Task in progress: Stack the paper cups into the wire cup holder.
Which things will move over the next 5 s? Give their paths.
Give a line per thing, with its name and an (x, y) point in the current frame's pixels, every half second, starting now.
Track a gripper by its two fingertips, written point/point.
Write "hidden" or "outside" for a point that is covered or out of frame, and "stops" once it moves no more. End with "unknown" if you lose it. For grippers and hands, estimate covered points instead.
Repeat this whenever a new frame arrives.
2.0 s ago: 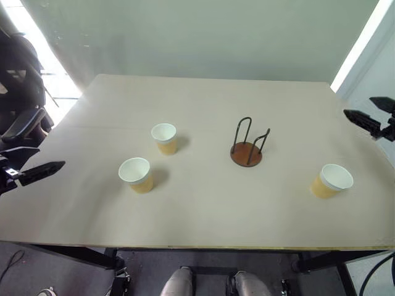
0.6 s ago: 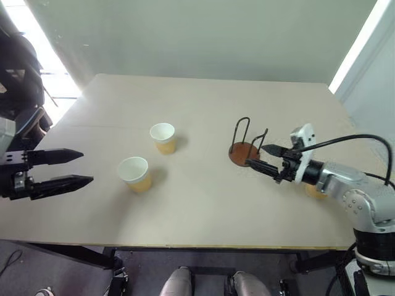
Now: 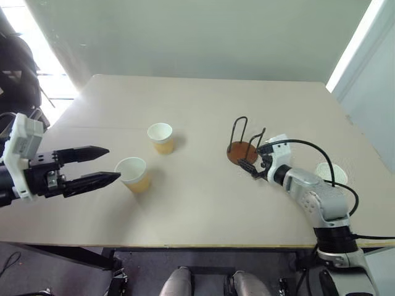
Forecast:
wire cup holder with wooden base: (244, 145) (244, 145) (234, 157) (222, 187) (220, 194) stops
left gripper: (110, 151)/(121, 175) (108, 153)/(121, 176) (106, 152)/(119, 175) (106, 150)/(117, 173) (104, 149)/(116, 171) (105, 146)/(116, 169) (106, 144)/(117, 167) (111, 143)/(118, 169) (118, 143)/(124, 168) (121, 144)/(127, 168) (120, 148)/(127, 172)
right gripper: (255, 150)/(238, 160) (244, 151)/(236, 156) (238, 164)/(233, 167) (228, 195)/(226, 199) (226, 202)/(225, 205) (234, 195)/(230, 211) (249, 194)/(244, 218) (288, 171)/(283, 195) (322, 160)/(315, 184) (331, 171)/(325, 195) (323, 179)/(314, 203)

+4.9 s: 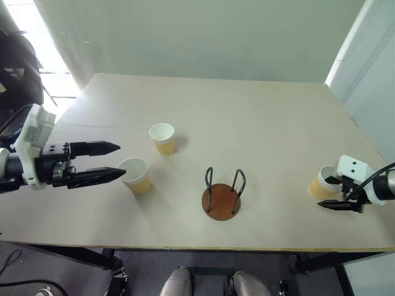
yellow and white paper cup: (328, 183) (325, 181) (325, 179) (324, 179) (314, 158) (257, 142) (226, 156) (223, 162) (224, 162) stops
left gripper: (120, 147)/(127, 171) (120, 150)/(127, 174) (120, 151)/(127, 175) (132, 150)/(133, 179) (144, 157)/(147, 188) (148, 166)/(152, 196) (148, 172)/(153, 200) stops
right gripper: (325, 179)/(317, 203) (318, 179)/(305, 203) (316, 184)/(310, 194) (315, 185)/(310, 192) (307, 165)/(300, 173) (256, 151)/(244, 161) (227, 164)/(216, 175) (225, 170)/(215, 181) (227, 170)/(218, 182) (229, 172)/(219, 184) (227, 171)/(222, 187)

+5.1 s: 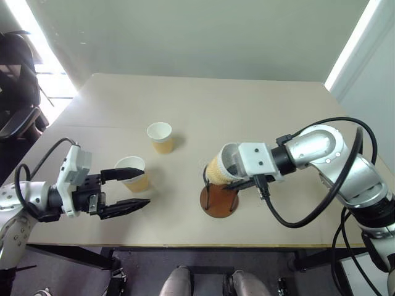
wire cup holder with wooden base: (220, 194) (220, 194) (220, 194) (220, 194) (220, 194) (220, 194) (220, 194) (222, 194) (228, 195) (233, 197) (233, 197)
yellow and white paper cup: (225, 165) (218, 187) (218, 187) (218, 187) (218, 187) (218, 187) (219, 187) (222, 187) (227, 188) (232, 190) (234, 191)
yellow and white paper cup: (133, 175) (133, 175) (130, 176) (131, 175) (130, 176) (131, 175) (132, 173) (153, 148) (202, 117) (233, 138) (242, 155)
yellow and white paper cup: (161, 138) (161, 138) (159, 138) (159, 138) (159, 138) (159, 138) (161, 137) (164, 137) (169, 136) (174, 137) (174, 138)
left gripper: (145, 172)/(151, 200) (144, 154)/(147, 186) (109, 158)/(117, 186) (112, 163)/(117, 190) (121, 166)/(122, 195) (133, 173)/(132, 203) (137, 178)/(138, 194) (157, 157)/(160, 167) (201, 124)/(207, 138) (229, 143)/(233, 160) (237, 158)/(239, 177)
right gripper: (226, 170)/(222, 188) (216, 168)/(225, 198) (262, 91)/(259, 127) (246, 108)/(248, 149) (241, 112)/(243, 153) (242, 115)/(243, 153) (244, 119)/(243, 155) (261, 119)/(257, 155) (294, 117)/(283, 155) (303, 124)/(285, 162) (305, 128)/(284, 166)

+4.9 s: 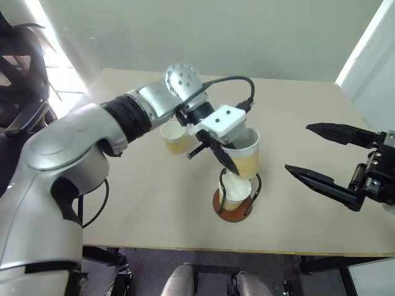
yellow and white paper cup: (243, 153) (240, 162) (238, 160) (237, 169) (237, 179) (237, 183) stops
yellow and white paper cup: (174, 138) (174, 138) (174, 138) (174, 138) (174, 138) (174, 138) (174, 139) (174, 140) (175, 140) (182, 132) (199, 115)
left gripper: (238, 156)/(239, 175) (235, 164)/(236, 184) (233, 162)/(234, 181) (244, 160)/(233, 181) (254, 157)/(233, 181) (251, 139)/(230, 165) (221, 139)/(207, 162) (192, 138)/(184, 159) (179, 144)/(176, 156) (185, 139)/(185, 147) (200, 120)/(202, 130)
right gripper: (305, 127)/(285, 166) (305, 131)/(282, 168) (306, 126)/(281, 163) (305, 128)/(280, 164) (304, 130)/(279, 165) (302, 130)/(278, 166) (299, 129)/(277, 166) stops

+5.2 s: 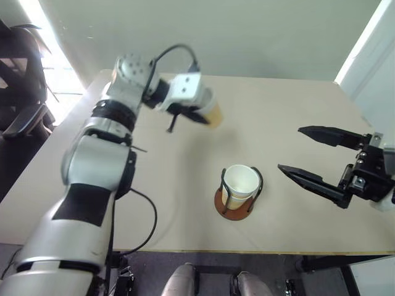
yellow and white paper cup: (206, 108) (233, 113) (237, 140) (241, 157) (242, 159) (242, 161) (244, 164) (242, 179) (241, 179) (238, 179) (234, 176)
left gripper: (206, 113)/(209, 123) (230, 118)/(234, 132) (233, 143)/(233, 159) (235, 158)/(234, 175) (236, 160)/(234, 177) (236, 162)/(234, 178) (239, 163)/(233, 179) (248, 160)/(227, 174) (245, 112)/(232, 134) (150, 95)/(154, 114) (80, 126)/(96, 133)
right gripper: (297, 130)/(278, 165) (302, 129)/(279, 165) (306, 130)/(281, 167) (310, 130)/(283, 167) (310, 148)/(287, 182) (309, 158)/(288, 191) (311, 155)/(288, 188) (311, 152)/(288, 185) (299, 146)/(279, 180) (288, 117)/(273, 145) (299, 96)/(281, 112)

